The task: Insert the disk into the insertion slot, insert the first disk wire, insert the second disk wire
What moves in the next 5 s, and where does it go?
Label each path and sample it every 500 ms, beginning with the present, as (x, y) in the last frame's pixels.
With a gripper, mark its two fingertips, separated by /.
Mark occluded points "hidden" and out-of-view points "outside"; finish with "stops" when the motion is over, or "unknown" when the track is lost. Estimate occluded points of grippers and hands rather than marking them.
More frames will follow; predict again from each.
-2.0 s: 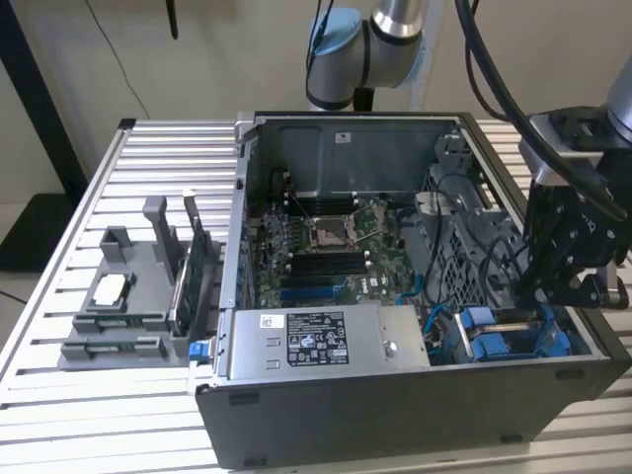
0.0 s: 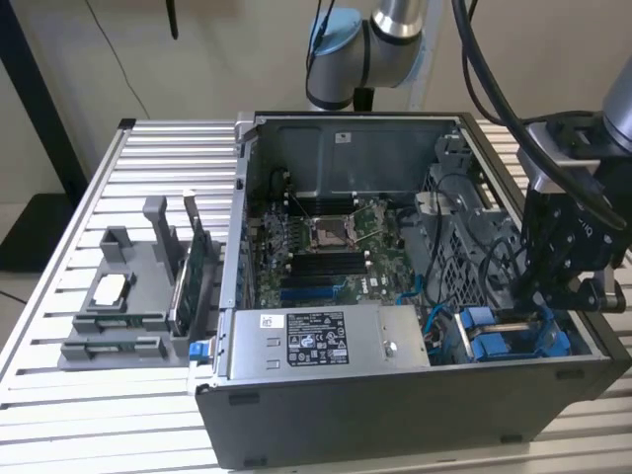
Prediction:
black two-finger gripper: (515, 293)/(519, 302) (514, 294)/(519, 303) (513, 295)/(518, 304) (513, 295)/(518, 305) (514, 293)/(520, 305) (515, 290)/(522, 305) (516, 288)/(525, 304) (516, 285)/(527, 304) (527, 273)/(538, 298) (536, 262)/(548, 290) (539, 260)/(553, 284)

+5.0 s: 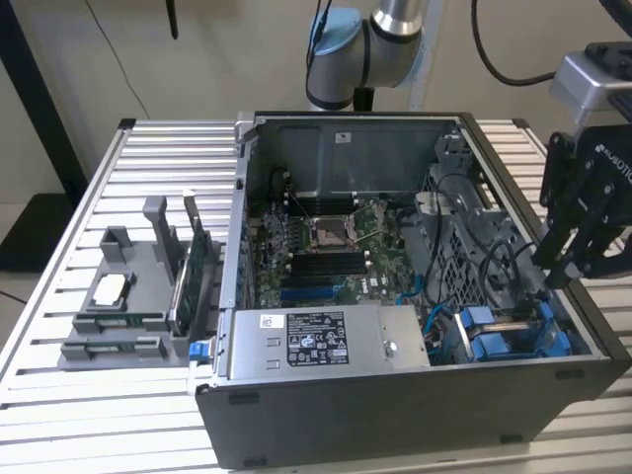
black two-finger gripper: (539, 260)/(553, 284) (540, 259)/(554, 284) (541, 259)/(555, 283) (542, 259)/(557, 283) (543, 259)/(558, 282) (544, 256)/(558, 278) (544, 253)/(558, 275) (545, 250)/(558, 272) stops

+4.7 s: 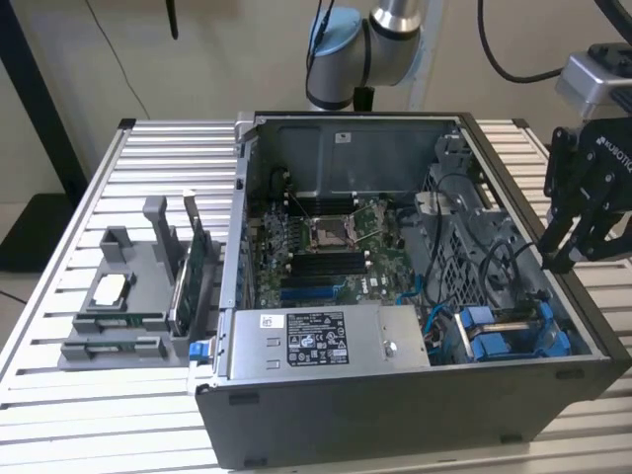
thin black disk cable: (507, 259) (507, 259) (507, 259) (507, 259) (507, 259) (507, 259) (505, 259) (502, 259) (500, 259) (497, 259) (494, 258)
black two-finger gripper: (544, 247)/(557, 269) (544, 247)/(557, 269) (544, 248)/(557, 269) (548, 255)/(554, 265) (548, 255)/(554, 264) (548, 254)/(553, 264) (545, 253)/(550, 263) (541, 252)/(546, 262) (537, 251)/(542, 261) (533, 250)/(538, 259) (527, 250)/(532, 259)

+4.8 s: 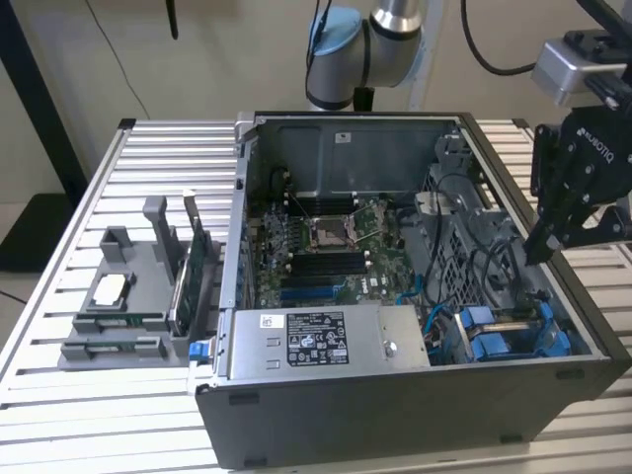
thin black disk cable: (496, 259) (491, 257) (486, 255) (482, 253) (478, 252) (477, 255) (477, 259) (477, 262) (478, 265) (480, 266) (483, 268)
black two-finger gripper: (530, 250)/(535, 259) (523, 251)/(527, 260) (515, 251)/(519, 260) (507, 252)/(511, 261) (501, 254)/(505, 263) (500, 261)/(504, 270) (501, 271)/(504, 279) (500, 275)/(504, 284) (501, 279)/(505, 288) (505, 281)/(509, 290) (510, 283)/(515, 292)

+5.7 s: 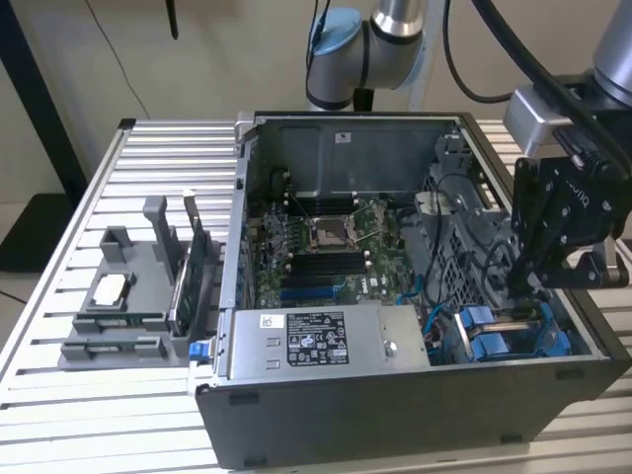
black two-finger gripper: (512, 284)/(517, 293) (512, 285)/(517, 294) (512, 286)/(517, 295) (512, 287)/(517, 296) (512, 288)/(516, 297) (512, 291)/(516, 300) (512, 294)/(515, 303) (511, 297)/(515, 306) (509, 299)/(513, 308) stops

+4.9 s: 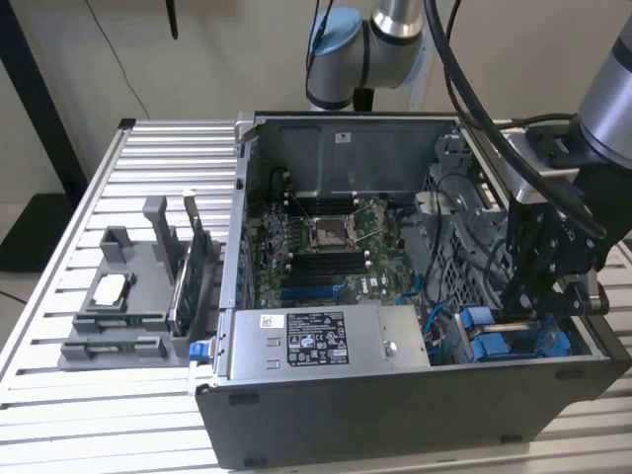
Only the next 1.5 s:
black two-finger gripper: (506, 301)/(511, 310) (507, 294)/(513, 309) (514, 281)/(521, 298) (524, 264)/(533, 280)

